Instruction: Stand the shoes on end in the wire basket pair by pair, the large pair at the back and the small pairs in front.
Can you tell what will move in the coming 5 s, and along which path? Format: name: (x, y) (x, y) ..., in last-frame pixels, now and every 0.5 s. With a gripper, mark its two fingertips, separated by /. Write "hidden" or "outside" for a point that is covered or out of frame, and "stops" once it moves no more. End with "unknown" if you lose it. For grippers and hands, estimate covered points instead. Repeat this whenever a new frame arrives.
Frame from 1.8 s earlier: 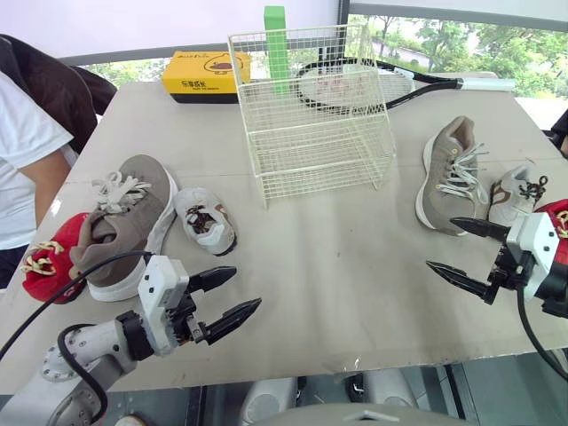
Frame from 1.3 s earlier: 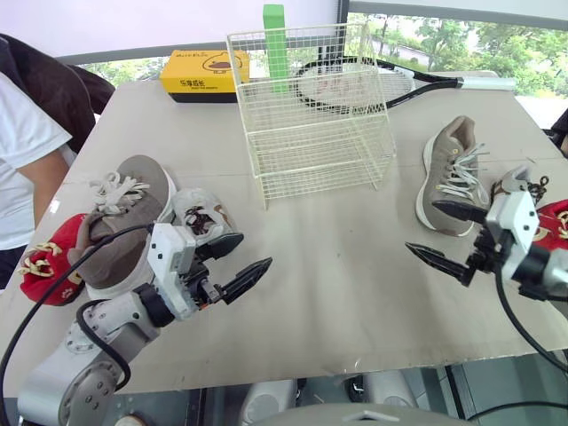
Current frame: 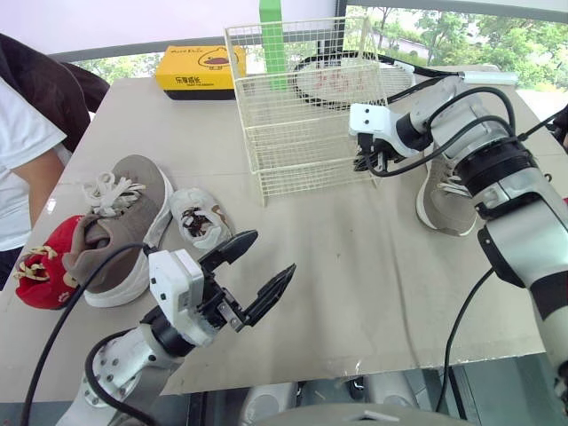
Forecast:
cream wire basket: (309, 112) (321, 124) (329, 131) (323, 138) (316, 145) (354, 139) (366, 138) (340, 143) (326, 139) stops
left gripper: (257, 233)/(296, 264) (262, 242)/(298, 275) (260, 249)/(296, 282) (251, 244)/(288, 275) (242, 239)/(279, 267) (239, 241)/(274, 268) (237, 248)/(270, 275) (233, 252)/(267, 279) (229, 252)/(263, 279) (158, 255)/(201, 271) (59, 263)/(116, 258)
right gripper: (354, 162)/(354, 168) (361, 187)/(361, 194) (359, 209)/(359, 215) (364, 205)/(359, 224) (370, 200)/(359, 233) (377, 210)/(370, 228) (377, 219)/(376, 224) (369, 217)/(369, 224) (356, 196)/(354, 218) (338, 168)/(332, 220) (323, 164)/(314, 230)

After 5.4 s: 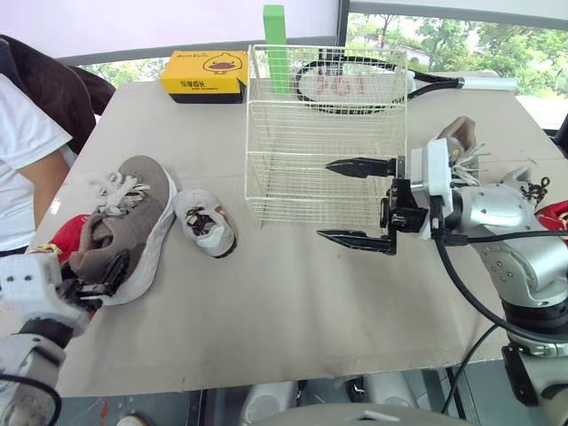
large taupe sneaker: (127, 230) (124, 216) (261, 76) (368, 109) (366, 112) (326, 90) (292, 72) (281, 62) (287, 50) (292, 38) (284, 61)
small red shoe: (60, 260) (60, 260) hidden (52, 269) stops
left gripper: (67, 264)/(127, 251) (75, 257)/(108, 242) (175, 101)/(210, 109) (289, 100)/(296, 130) (229, 41)/(265, 80) (230, 85)/(259, 102) (259, 111)/(271, 110) (259, 59)/(273, 62) (266, 43)/(280, 54) (274, 28)/(286, 47) (247, 44)/(270, 76)
right gripper: (325, 166)/(317, 233) (327, 163)/(319, 230) (395, 19)/(388, 47) (369, 32)/(367, 83) (371, 65)/(372, 86) (356, 58)/(357, 70) (350, 54)/(344, 68) (359, 58)/(340, 75) (397, 89)/(364, 119) (436, 121)/(388, 162) (440, 127)/(391, 170)

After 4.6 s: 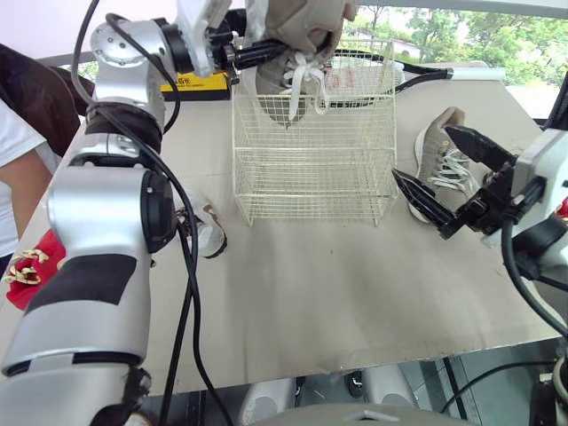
large taupe sneaker: (293, 35) (281, 67) (281, 72) (276, 75) stops
large taupe sneaker: (449, 178) (449, 178) (449, 178) (441, 174) (439, 173) (450, 168) (436, 71) (393, 13) (363, 35) (347, 64) (341, 75)
left gripper: (275, 25)/(288, 45) (240, 49)/(265, 84) (249, 103)/(264, 130) (310, 190)/(329, 227) (323, 200)/(346, 241) (328, 204)/(349, 247) (317, 200)/(340, 238) (281, 185)/(315, 216) (271, 176)/(313, 202) (251, 170)/(292, 192) (190, 178)/(231, 186)
right gripper: (444, 127)/(392, 170) (439, 127)/(390, 170) (459, 145)/(414, 176) (457, 162)/(445, 173) (446, 165)/(444, 172) (456, 159)/(456, 166) outside outside (365, 40)/(361, 51) (383, 56)/(363, 76) (381, 96)/(355, 141)

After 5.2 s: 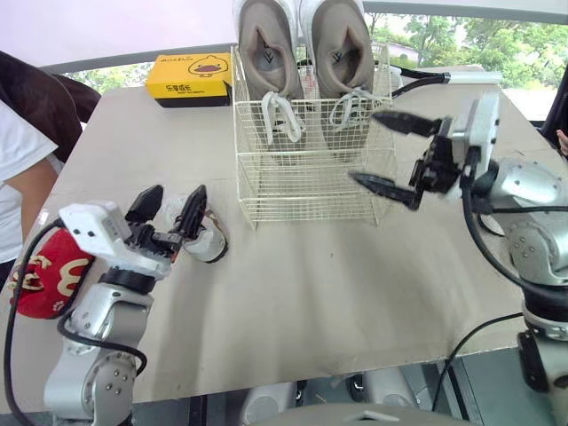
small white shoe: (203, 222) (203, 222) (203, 222) (203, 222) (177, 198) (269, 136) (332, 178) (338, 192) (317, 168) (296, 144) (280, 35)
left gripper: (161, 185)/(203, 185) (138, 230)/(182, 225) (159, 254)/(199, 250) (191, 249)/(225, 244) (173, 224)/(204, 213) (224, 180)/(261, 196) (279, 190)/(295, 220) (294, 190)/(300, 216) (284, 173)/(293, 187) (274, 156)/(287, 158) (244, 27)/(261, 37)
right gripper: (371, 114)/(349, 174) (344, 157)/(332, 215) (335, 174)/(329, 233) (344, 181)/(340, 240) (346, 179)/(341, 237) (395, 62)/(388, 122) (370, 130)/(375, 177) (342, 170)/(350, 204) (327, 155)/(328, 179) (312, 140)/(306, 154) (383, 121)/(355, 166)

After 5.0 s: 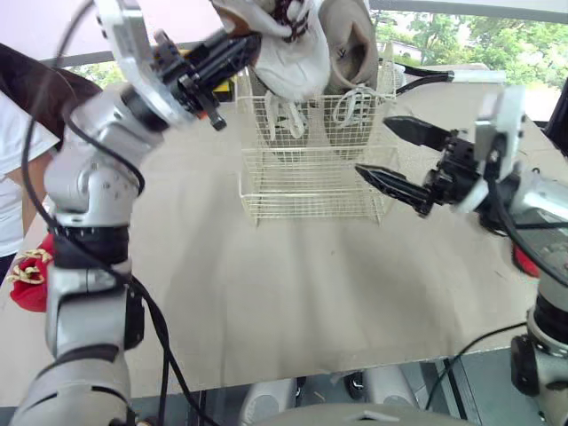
small white shoe: (280, 35) (291, 87) (288, 130) (298, 136) stops
small white shoe: (506, 197) (506, 197) (506, 197) (506, 197) (506, 197) (506, 197) (506, 197) (464, 177) (412, 152) (360, 127) (351, 127)
left gripper: (244, 27)/(261, 37) (268, 86)/(277, 103) (263, 103)/(272, 141) (289, 133)/(300, 170) (311, 156)/(324, 194) (329, 176)/(346, 217) (347, 195)/(367, 239) (326, 188)/(351, 228) (295, 174)/(324, 209) (264, 161)/(297, 189) (193, 191)/(230, 204)
right gripper: (383, 121)/(355, 166) (414, 142)/(382, 193) (420, 142)/(385, 193) (446, 150)/(411, 186) (466, 160)/(438, 185) (481, 172)/(465, 189) (497, 183)/(492, 193) (467, 166)/(454, 180) (426, 141)/(400, 163) (385, 117)/(345, 145) (363, 142)/(335, 185)

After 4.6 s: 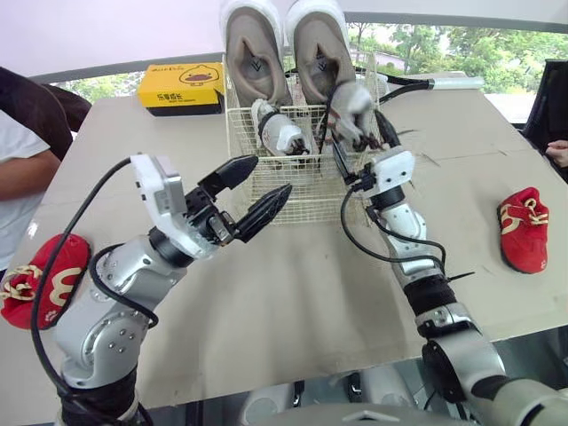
small white shoe: (350, 122) (352, 128) (354, 133) stops
small red shoe: (52, 269) (52, 269) (52, 269) (52, 269) (59, 260) (132, 197) (272, 149) (347, 193) (348, 191) (324, 174) (292, 136)
left gripper: (258, 158)/(292, 185) (177, 199)/(214, 209) (95, 240)/(137, 232) (38, 276)/(80, 277) (25, 284)/(64, 289) (114, 221)/(147, 228) (240, 159)/(259, 185) (306, 163)/(306, 211) (313, 175)/(311, 210) (295, 193)/(304, 201) (269, 149)/(280, 161)
right gripper: (377, 112)/(335, 142) (359, 150)/(335, 196) (341, 187)/(335, 250) (331, 189)/(331, 254) (330, 190)/(330, 254) (356, 156)/(351, 220) (377, 117)/(371, 177) (362, 150)/(363, 186) (355, 175)/(354, 188) (347, 175)/(341, 190) (374, 178)/(356, 214)

